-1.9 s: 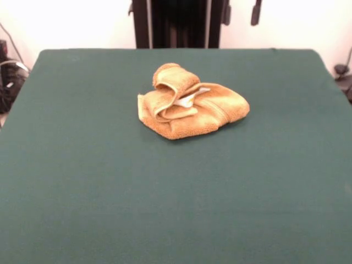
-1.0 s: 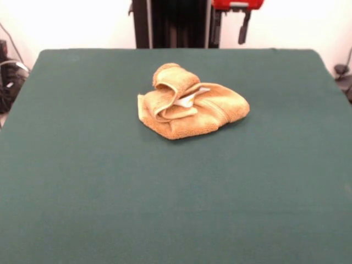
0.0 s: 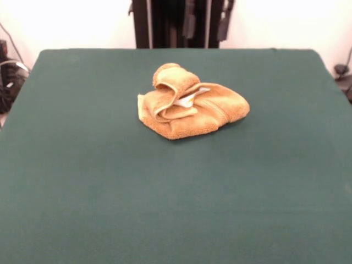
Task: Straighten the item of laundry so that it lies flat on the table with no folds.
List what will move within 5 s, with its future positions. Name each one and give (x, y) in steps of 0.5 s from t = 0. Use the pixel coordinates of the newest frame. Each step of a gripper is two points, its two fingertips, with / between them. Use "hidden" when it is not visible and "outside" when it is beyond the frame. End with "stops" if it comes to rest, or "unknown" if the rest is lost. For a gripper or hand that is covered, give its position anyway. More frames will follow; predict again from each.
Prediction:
gripper: (221, 38)/(196, 35) (167, 51)/(140, 47) (169, 70)/(144, 67) (189, 80)/(165, 78) (211, 86)/(189, 85) (215, 84)/(194, 83) (192, 67)/(169, 63) (187, 75)/(164, 72) (189, 92)/(168, 89) (187, 95)/(167, 93) (172, 94)/(172, 94)

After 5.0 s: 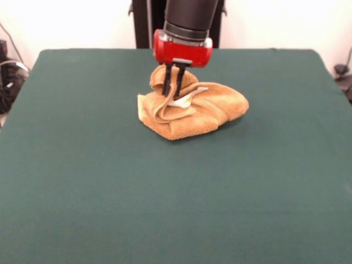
orange towel: (187, 104) (184, 102) (170, 98) (164, 94) (151, 93) (128, 101) (105, 124) (92, 153) (93, 158) (92, 152) (84, 144)
gripper: (172, 94)/(172, 94) (167, 84)/(167, 84) (143, 62)/(143, 62) (138, 55)/(138, 55) (122, 55)/(122, 55) (86, 67)/(86, 67) (76, 76)/(76, 76) (64, 96)/(64, 96) (71, 103)/(71, 103) (79, 92)/(79, 92) (66, 83)/(66, 83)

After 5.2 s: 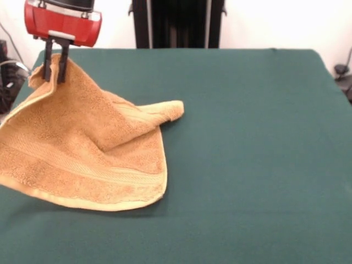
orange towel: (81, 140) (80, 148) (86, 152) stops
gripper: (59, 82)/(59, 82) (48, 81)/(45, 80) (52, 82)/(25, 76) (58, 70)/(29, 64) (113, 79)/(84, 74) (140, 97)/(113, 95) (141, 122)/(115, 121) (146, 155)/(119, 154) (167, 190)/(140, 190) (166, 208)/(139, 208) (136, 197)/(109, 195)

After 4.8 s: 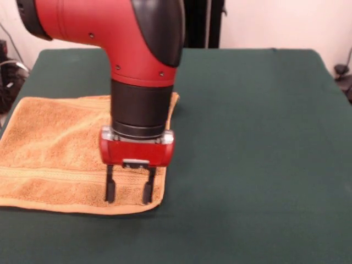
orange towel: (86, 152) (86, 152) (86, 152) (86, 152) (86, 152) (86, 152) (86, 152) (87, 155) (88, 160) (91, 168) (95, 172)
gripper: (147, 204)/(120, 203) (131, 179)/(102, 176) (155, 175)/(126, 173) (153, 178)/(126, 177) (155, 172)/(129, 171) (150, 177)/(124, 176) (143, 182)/(120, 181) (142, 189)/(118, 188) (142, 201)/(118, 199) (148, 211)/(123, 209) (156, 218)/(131, 216)

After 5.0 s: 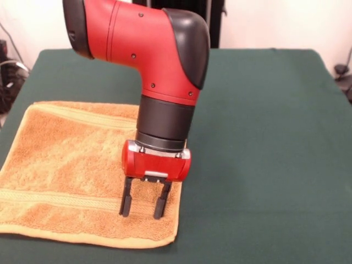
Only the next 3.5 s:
gripper: (156, 218)/(131, 216) (157, 221)/(131, 218) (166, 224)/(140, 223) (190, 225)/(162, 223) (211, 198)/(183, 196) (186, 121)/(157, 118) (186, 80)/(160, 76) (197, 65)/(172, 62)

